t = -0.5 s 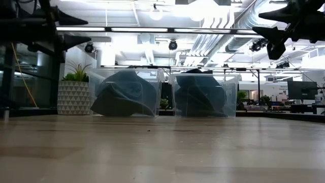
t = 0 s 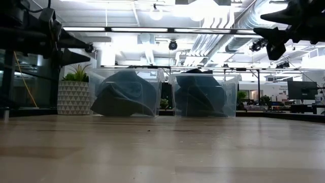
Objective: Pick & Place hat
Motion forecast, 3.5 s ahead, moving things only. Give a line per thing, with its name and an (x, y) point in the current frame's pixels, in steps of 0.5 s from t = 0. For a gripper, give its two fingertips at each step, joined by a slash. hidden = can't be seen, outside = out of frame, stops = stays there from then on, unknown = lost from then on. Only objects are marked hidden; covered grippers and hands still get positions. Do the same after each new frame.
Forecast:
robot's right gripper: (260, 18)/(253, 29) (260, 31)/(253, 39) (252, 30)/(248, 37) (251, 43)/(247, 48) (251, 45)/(247, 51) stops

